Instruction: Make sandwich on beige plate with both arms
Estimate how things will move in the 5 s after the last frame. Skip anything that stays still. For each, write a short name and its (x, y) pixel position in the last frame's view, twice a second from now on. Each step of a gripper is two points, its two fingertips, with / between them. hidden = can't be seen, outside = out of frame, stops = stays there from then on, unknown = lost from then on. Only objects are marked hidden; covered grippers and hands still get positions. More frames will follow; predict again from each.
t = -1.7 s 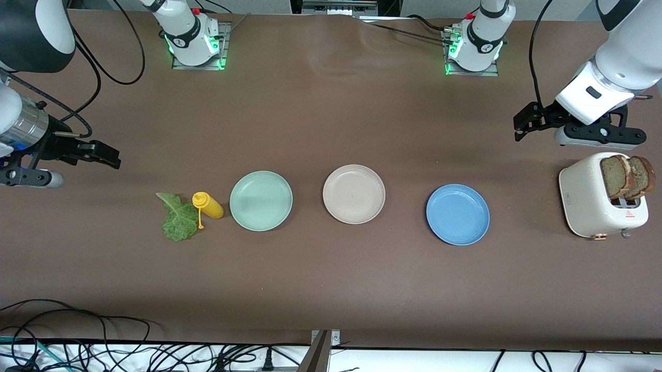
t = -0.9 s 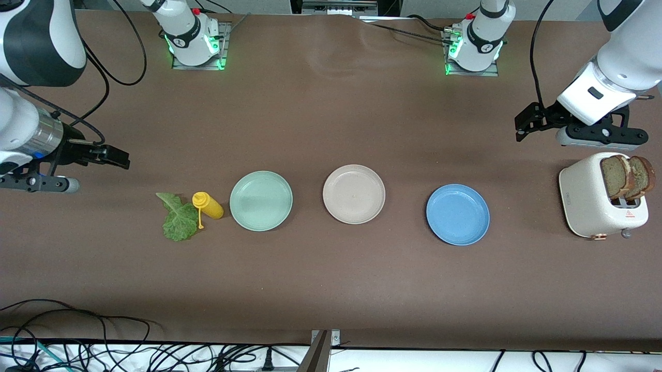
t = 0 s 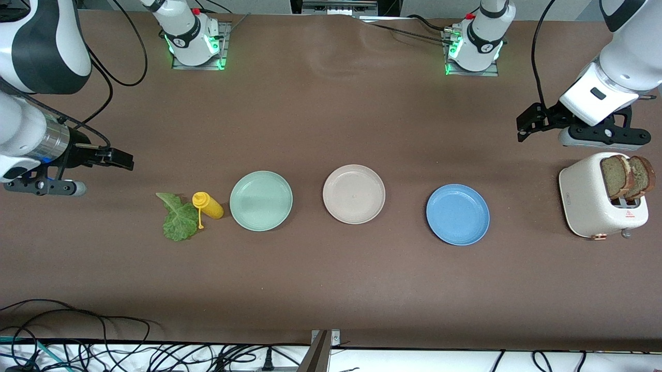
robot's right gripper: (93, 164)/(130, 167) (93, 164)/(130, 167) (93, 164)/(130, 167) (96, 164)/(132, 167) (96, 164)/(133, 167) (97, 164)/(133, 167) (97, 165)/(134, 168) (99, 166)/(135, 168) (102, 179)/(138, 178) (118, 191)/(151, 187) (127, 198)/(158, 191)

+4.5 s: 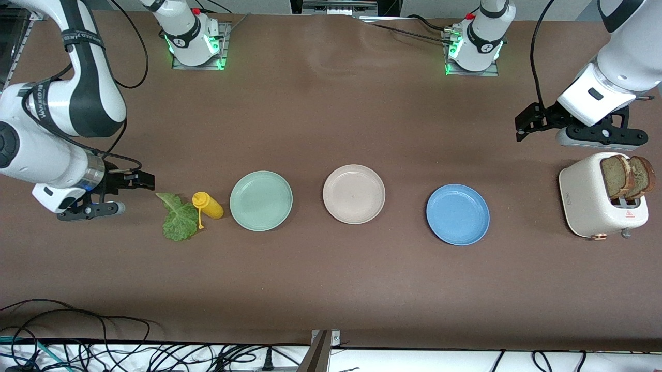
green lettuce leaf: (179, 217) (179, 217) (179, 217) (179, 217) (179, 217) (179, 218) (180, 220) (169, 224) (145, 228) (126, 229) (117, 227)
robot's left gripper: (519, 137)/(560, 141) (518, 137)/(559, 141) (517, 137)/(557, 141) (517, 137)/(558, 141) (525, 146)/(564, 149) (558, 167)/(594, 167) (602, 170)/(641, 168) (607, 175)/(643, 176) (613, 175)/(627, 175) (623, 176)/(628, 176) (626, 166)/(631, 167)
robot's right gripper: (118, 191)/(151, 187) (127, 198)/(158, 191) (132, 203)/(162, 195) (137, 205)/(165, 195) (142, 206)/(168, 196) (150, 207)/(174, 197) (159, 208)/(178, 200) (169, 205)/(170, 205) (139, 208)/(141, 208) (115, 205)/(116, 205) (107, 201)/(108, 200)

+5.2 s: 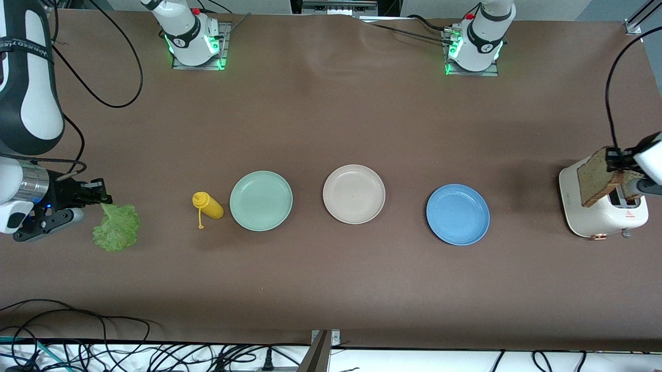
green lettuce leaf: (117, 227) (127, 227) (130, 227) (137, 224) (171, 210) (206, 208) (240, 208) (278, 209) (322, 210) (340, 207) (356, 204)
slice of brown bread: (598, 177) (519, 167) (430, 169) (372, 174) (364, 189) (364, 195) (366, 198) stops
robot's left gripper: (610, 167)/(614, 168) (534, 159)/(537, 160) (438, 161)/(440, 163) (383, 174)/(384, 175) (376, 188)/(377, 189) (377, 195)/(382, 199) (399, 201)/(413, 214) (444, 203)/(465, 220) (507, 197)/(537, 215) (532, 170)/(569, 185) (533, 158)/(573, 171)
robot's right gripper: (108, 201)/(110, 200) (119, 201)/(120, 200) (124, 201)/(125, 200) (129, 198)/(130, 197) (161, 181)/(163, 180) (196, 174)/(198, 174) (227, 177)/(229, 177) (280, 184)/(281, 184) (326, 185)/(327, 185) (351, 181)/(353, 181) (364, 181)/(365, 181)

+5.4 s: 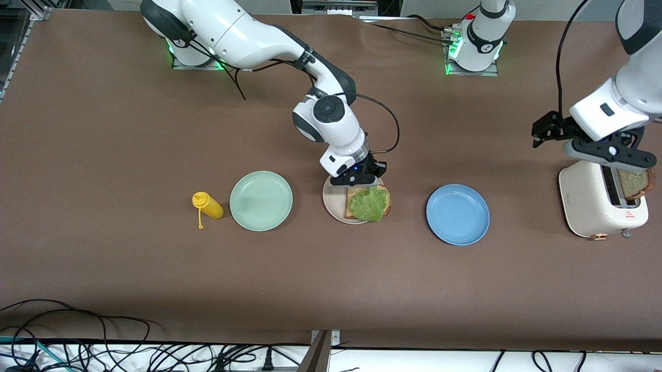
robot's left gripper: (535, 143)/(577, 154) (531, 135)/(571, 145) (532, 135)/(572, 144) (531, 135)/(571, 144) stops
robot's right gripper: (372, 181)/(373, 181) (365, 183)/(381, 182) (333, 187)/(363, 189) (264, 195)/(297, 200) (197, 194)/(232, 198) (141, 193)/(179, 190) (121, 192)/(155, 178) (127, 197)/(154, 176) (142, 200)/(163, 174) (164, 211)/(178, 184) (180, 216)/(192, 190)

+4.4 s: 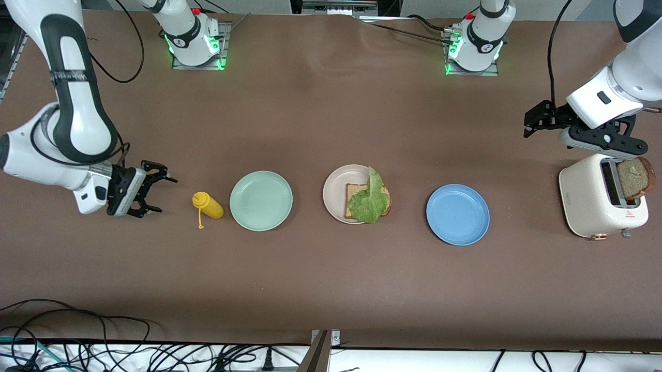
yellow mustard bottle: (208, 206) (208, 206) (208, 206) (208, 206) (208, 206) (210, 209) (213, 214) (224, 217) (259, 206) (289, 191) (310, 178)
robot's right gripper: (160, 208)/(174, 181) (178, 216)/(190, 190) (187, 217)/(198, 191) (200, 218)/(210, 192) (205, 220)/(214, 195) (215, 213)/(218, 206) (215, 217)/(218, 212) (223, 220)/(226, 214) (252, 209)/(256, 204) (286, 189)/(290, 184) (306, 180)/(310, 176)

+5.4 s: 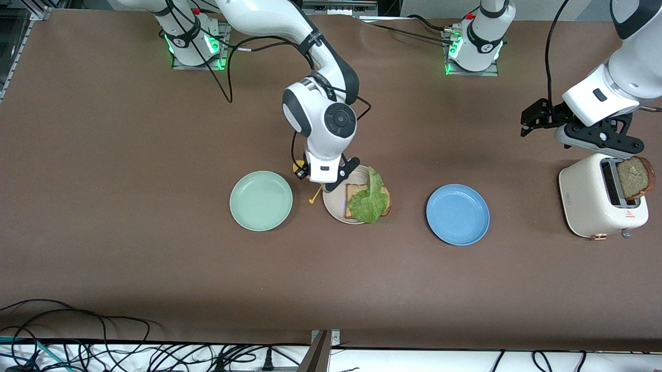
yellow mustard bottle: (310, 172) (309, 165) (306, 163) (303, 160) (300, 161) (291, 172) (262, 185) (218, 194) (195, 199) (190, 201) (187, 203)
robot's right gripper: (306, 172)/(309, 170) (306, 164)/(308, 161) (297, 152)/(299, 151) (296, 154)/(298, 152) (296, 160)/(298, 158) (293, 169)/(295, 167) (262, 175)/(265, 173) (215, 191)/(218, 189) (192, 202)/(195, 199) (190, 202)/(193, 198) (190, 208)/(192, 204)

